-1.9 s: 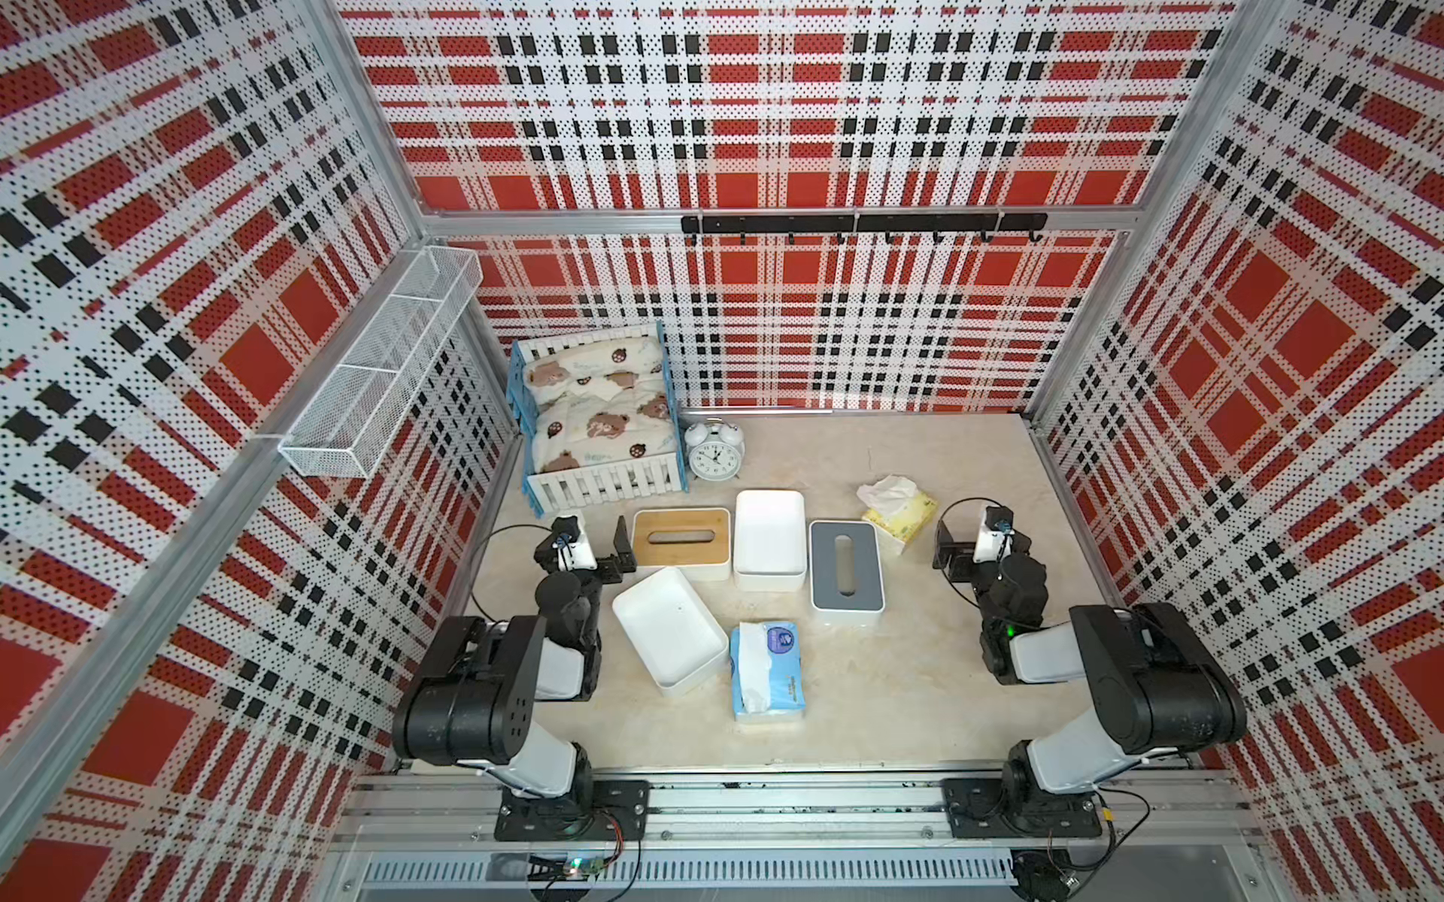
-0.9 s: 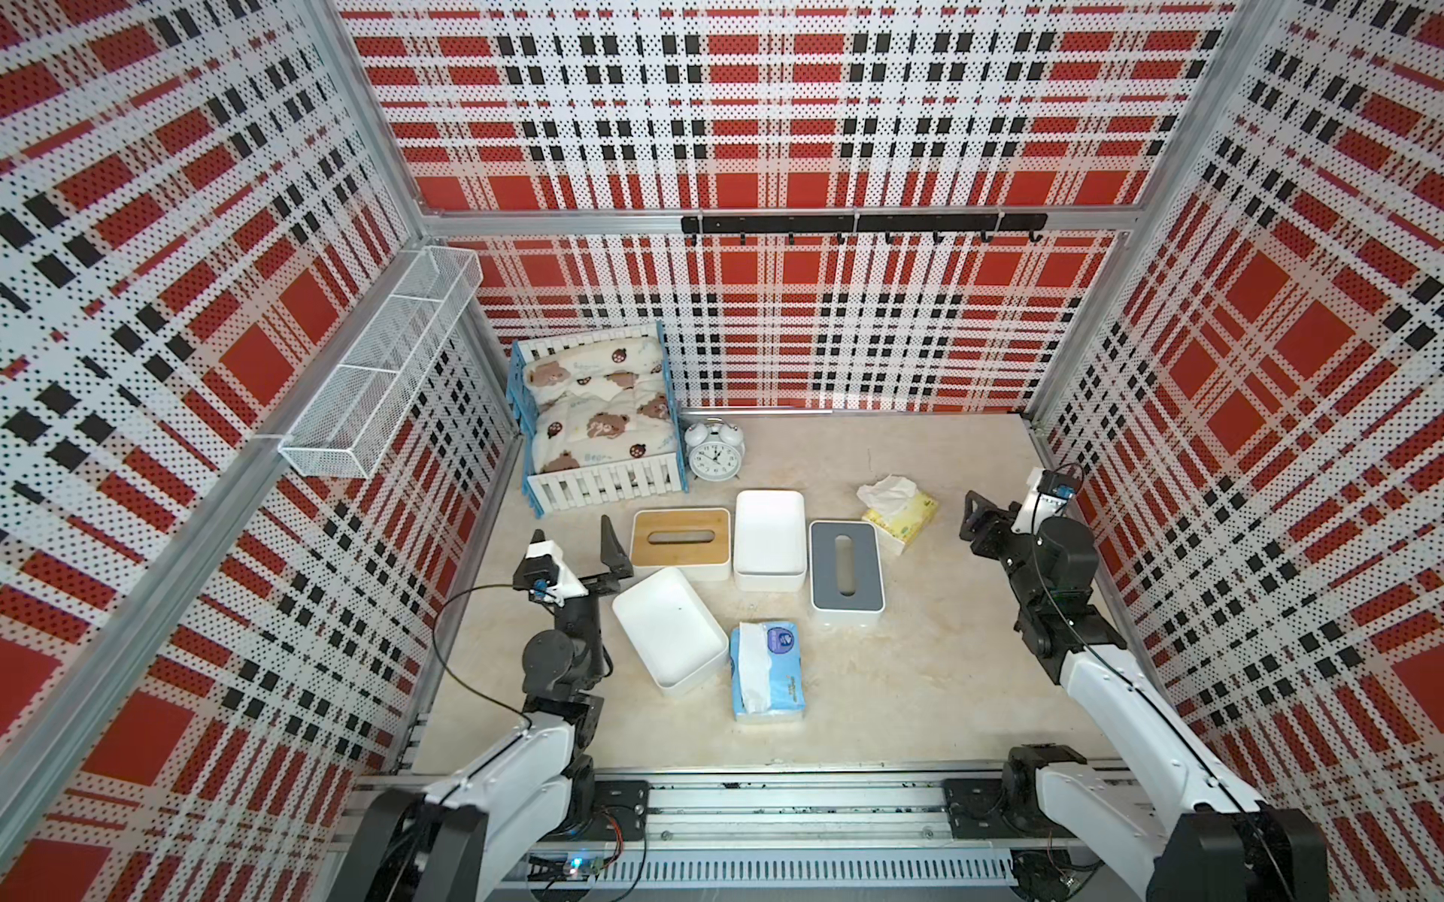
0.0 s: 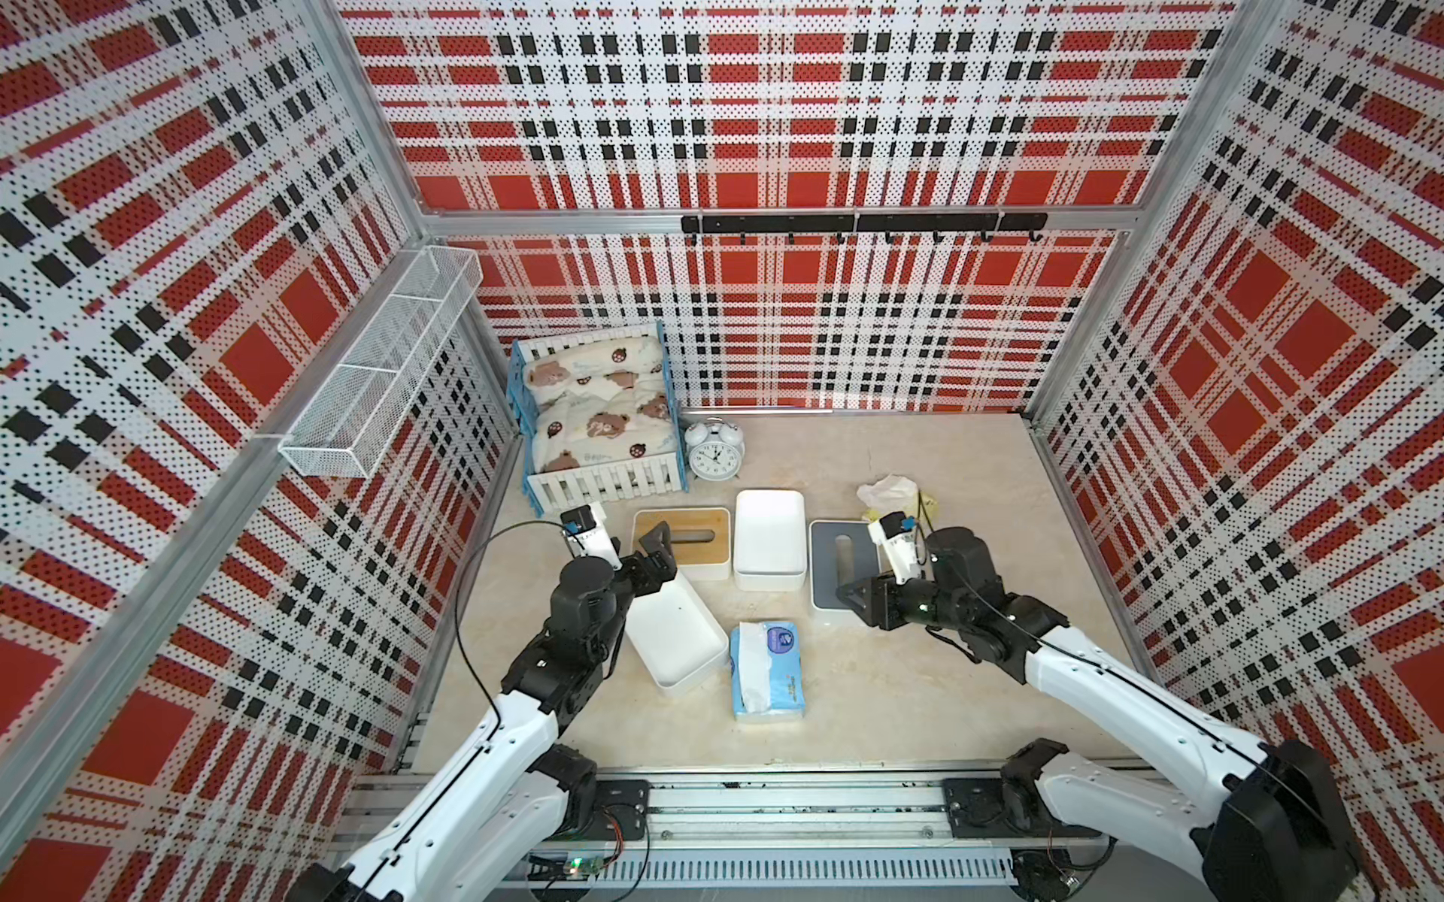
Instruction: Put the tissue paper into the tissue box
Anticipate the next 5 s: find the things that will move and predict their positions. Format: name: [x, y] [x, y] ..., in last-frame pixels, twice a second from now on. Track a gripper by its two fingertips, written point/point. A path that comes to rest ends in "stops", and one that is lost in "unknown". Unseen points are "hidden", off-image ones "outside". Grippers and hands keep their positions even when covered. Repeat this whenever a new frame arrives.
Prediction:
blue tissue pack: [767, 670] [767, 670] [767, 670] [735, 642] [703, 613] [682, 611] [669, 625] stops
robot's left gripper: [616, 541]/[665, 526] [615, 558]/[653, 545] [615, 564]/[652, 550] [602, 578]/[632, 564] [573, 614]/[590, 593] [589, 628]/[600, 608] [594, 609]/[602, 592] stops
robot's right gripper: [837, 594]/[854, 590] [787, 648]/[806, 642] [787, 660]/[798, 657] [770, 616]/[770, 616] [735, 578]/[735, 577] [692, 595]/[692, 595] [684, 612]/[684, 612] [679, 611]/[683, 609] [697, 579]/[716, 568] [891, 499]/[921, 500] [912, 521]/[940, 528]

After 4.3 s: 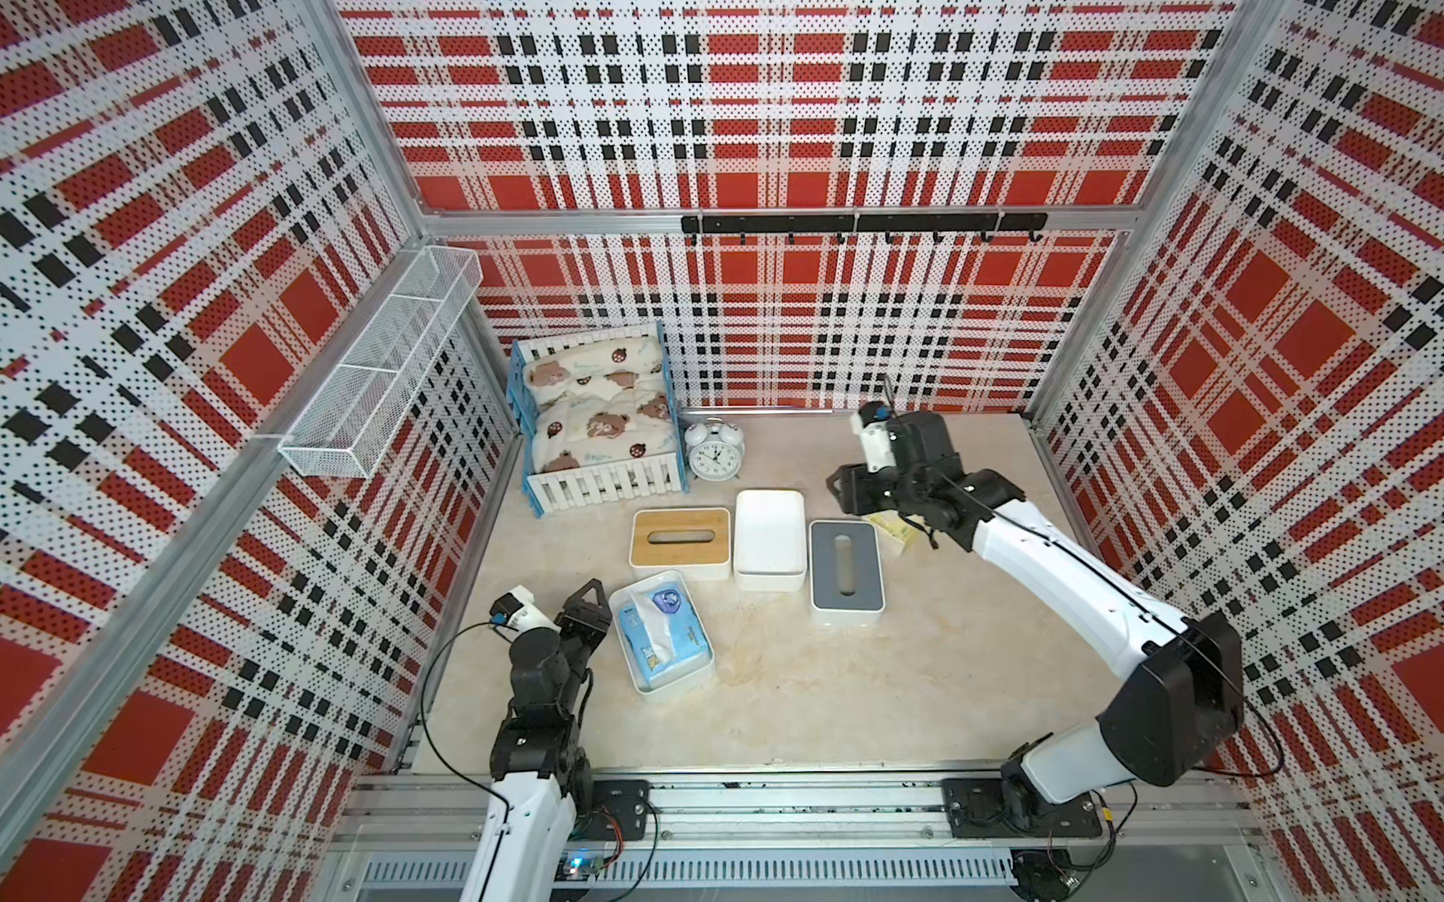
yellow tissue pack: [896, 510] [894, 510] [892, 510] [890, 506] [890, 503] [882, 479] [836, 469] [791, 483] [776, 501] [765, 521] [769, 530]
robot's right gripper: [827, 486]/[854, 481] [917, 519]/[948, 525] [908, 522]/[936, 529] [907, 512]/[929, 518] [916, 508]/[917, 508] [919, 477]/[920, 478] [855, 464]/[856, 464] [816, 488]/[817, 488] [796, 505]/[797, 506] [789, 517]/[790, 517] [786, 522]/[798, 523]

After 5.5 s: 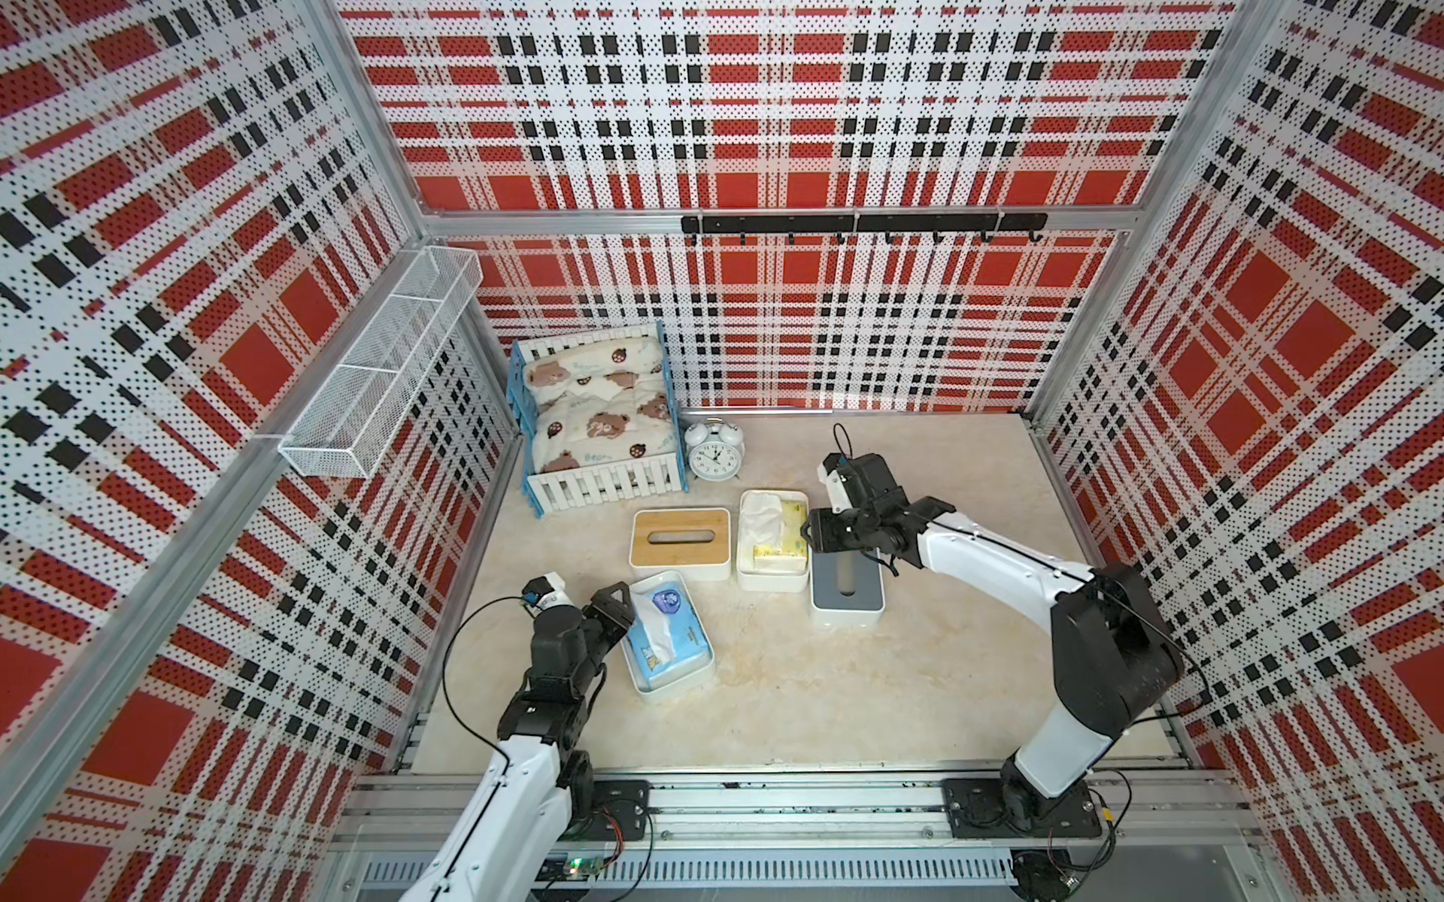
yellow tissue pack: [774, 530] [774, 530] [774, 530] [774, 530] [774, 530] [774, 530] [779, 530] [801, 532] [838, 530] stops
small white box base: [774, 539] [774, 539] [774, 539] [774, 539] [774, 539] [774, 539] [780, 539] [803, 540] [840, 537] stops
grey slotted lid: [846, 568] [858, 562] [870, 555] [882, 550] [893, 548] [896, 548] [896, 548] [900, 548] [918, 548] [930, 548] [934, 548]
robot's left gripper: [607, 606]/[625, 586] [630, 605]/[651, 587] [665, 607]/[688, 593] [669, 589]/[691, 576] [654, 580]/[675, 567] [644, 580]/[666, 566] [635, 578]/[657, 564] [629, 579]/[651, 564] [622, 577]/[643, 562] [597, 571]/[614, 553] [604, 522]/[615, 510]
robot's right gripper: [801, 533]/[822, 531] [835, 576]/[860, 570] [858, 570]/[884, 565] [895, 552]/[921, 547] [834, 512]/[857, 507] [803, 539]/[820, 537] [803, 541]/[813, 540] [833, 533]/[835, 532] [874, 534]/[888, 532] [790, 495]/[819, 485] [738, 511]/[766, 501]

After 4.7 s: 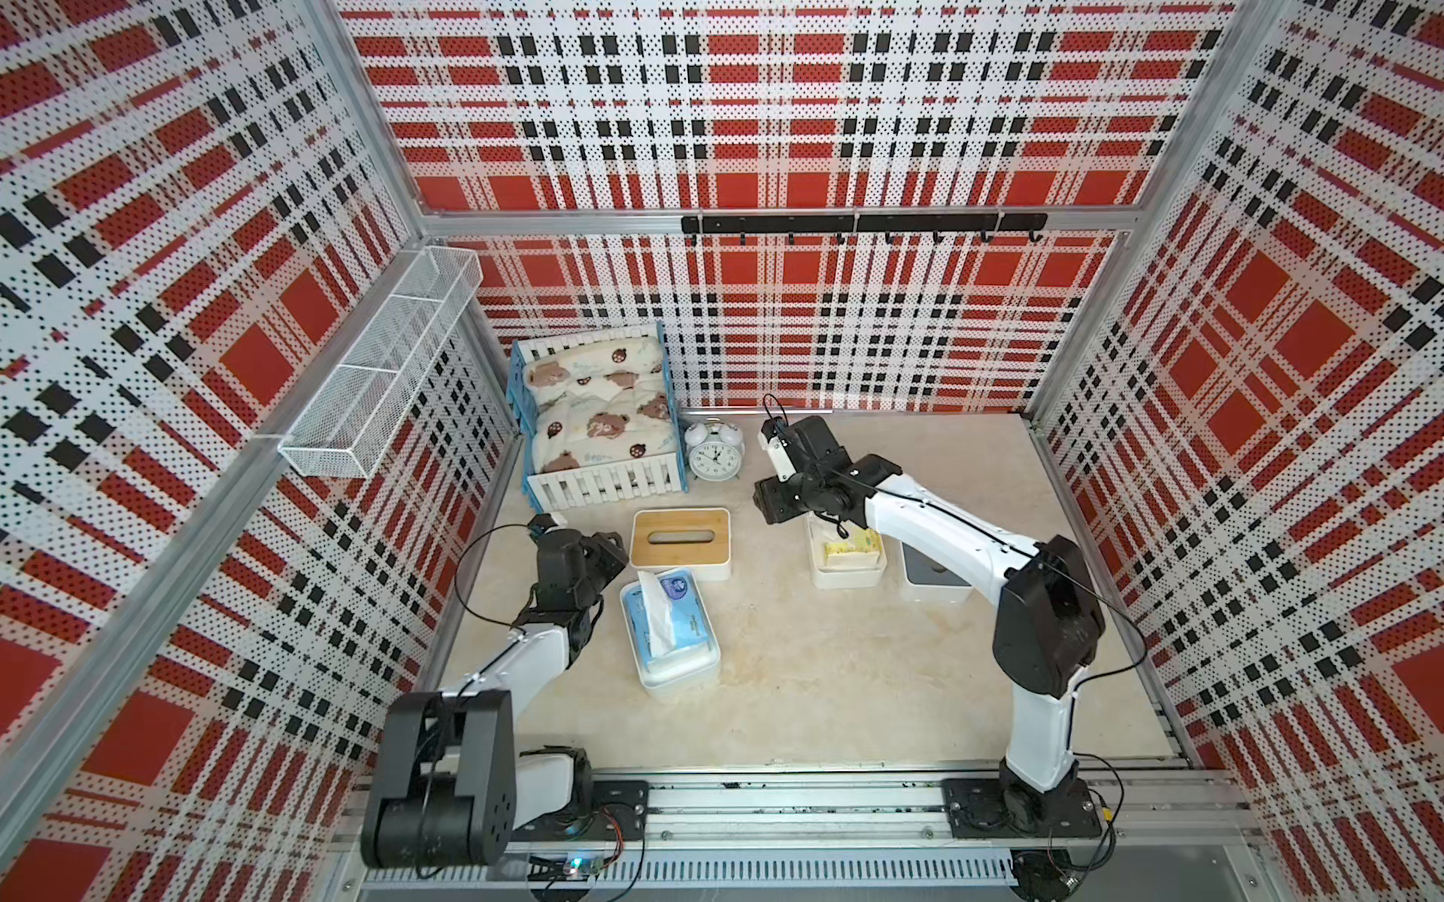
wood-topped slotted lid: [681, 541] [681, 541] [681, 541] [681, 541] [681, 541] [689, 542] [711, 544] [732, 551] [745, 555] stops
robot's left gripper: [601, 552]/[616, 536] [615, 511]/[622, 504] [663, 500]/[671, 495] [654, 488]/[662, 483] [613, 519]/[622, 514] [633, 511]/[642, 507] [681, 497]/[690, 494] [703, 492]/[712, 490] [608, 529]/[616, 523] [606, 594]/[614, 588] [625, 602]/[632, 597]
robot's right gripper: [757, 499]/[786, 488] [735, 509]/[762, 499] [738, 516]/[766, 505] [748, 535]/[775, 523] [747, 535]/[774, 524] [747, 531]/[773, 520] [747, 527]/[778, 513] [746, 534]/[782, 509] [755, 541]/[788, 518] stops

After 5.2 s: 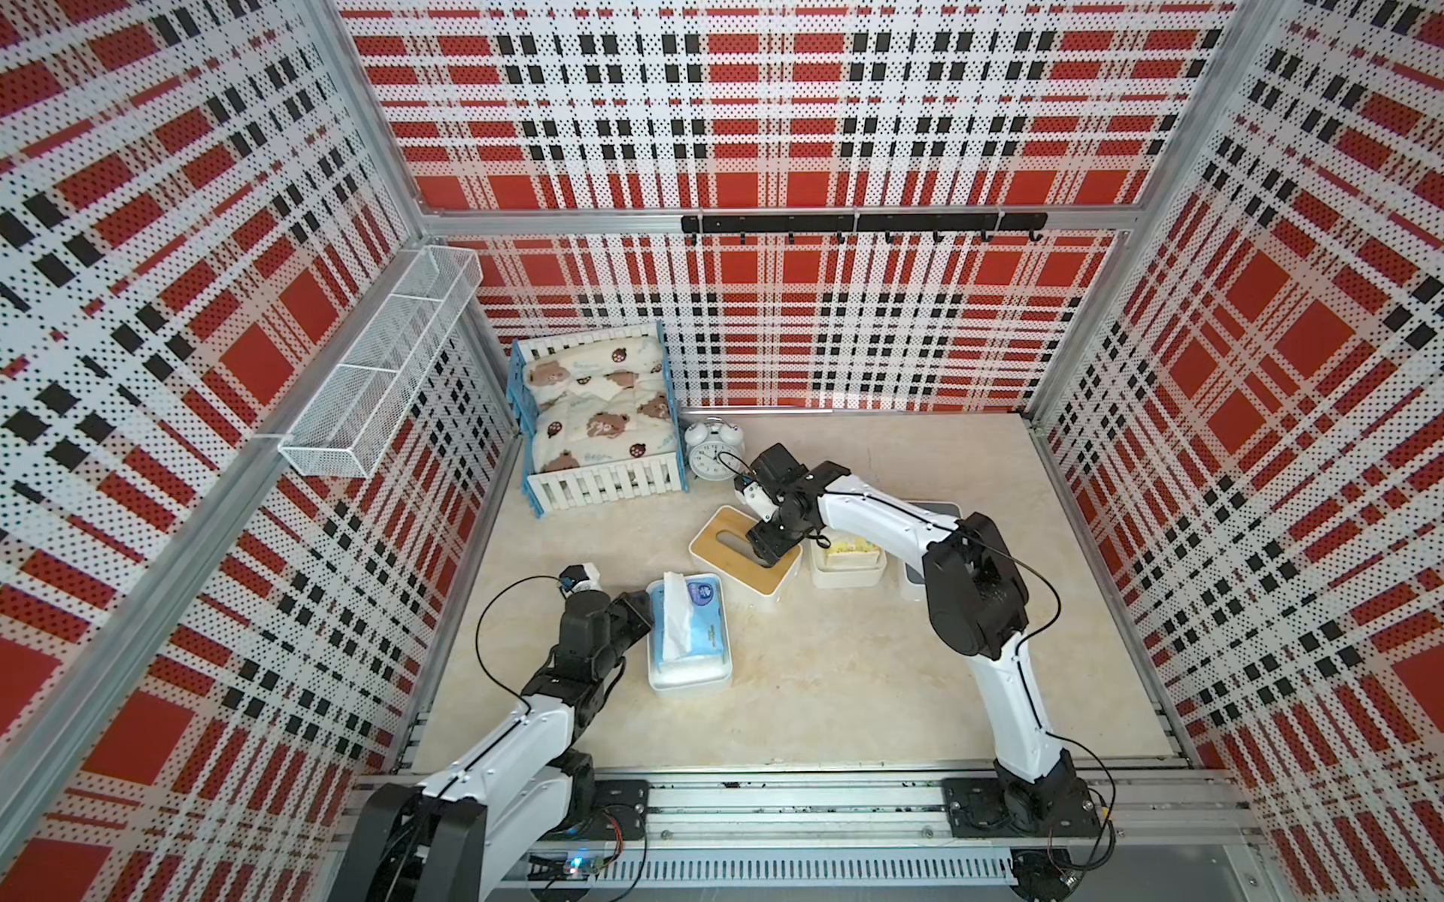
blue tissue pack: [688, 622] [690, 625] [690, 625] [690, 625] [690, 625] [699, 629] [712, 630] [725, 630] stops
large white box base: [688, 634] [690, 636] [690, 636] [690, 636] [690, 636] [699, 638] [712, 638] [725, 637] stops
wood-topped slotted lid: [745, 555] [756, 546] [716, 567] [677, 589] [690, 591] [702, 609] [713, 608] [725, 609] [731, 617] stops
robot's left gripper: [640, 601]/[647, 596] [639, 596]/[645, 591] [605, 590]/[610, 585] stops
robot's right gripper: [758, 553]/[784, 532] [771, 546]/[790, 532] [760, 539]/[782, 531] [703, 597]/[725, 589] [712, 605]/[734, 600] [721, 625]/[744, 619] [726, 617]/[751, 610] [746, 619]/[771, 606] stops

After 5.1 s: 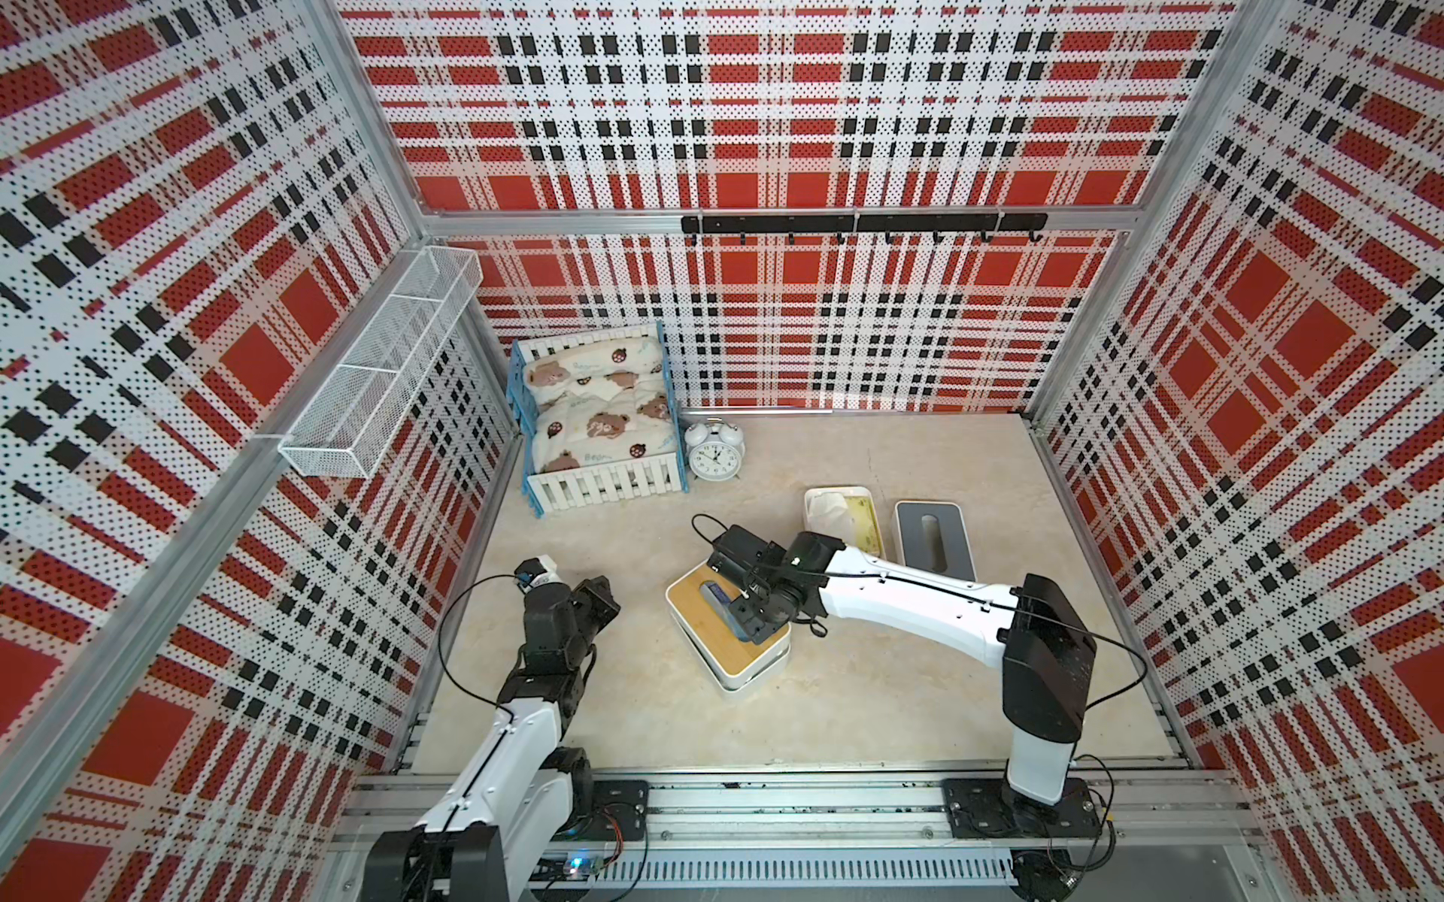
robot's left gripper: [599, 585]/[604, 580] [599, 585]/[604, 580] [602, 584]/[607, 579] [617, 579]/[625, 572] [618, 574]/[627, 566] [621, 566]/[632, 557] [633, 557]/[646, 548] [635, 549]/[649, 540] [637, 549]/[652, 541] [642, 551]/[657, 543] [668, 547]/[682, 541]

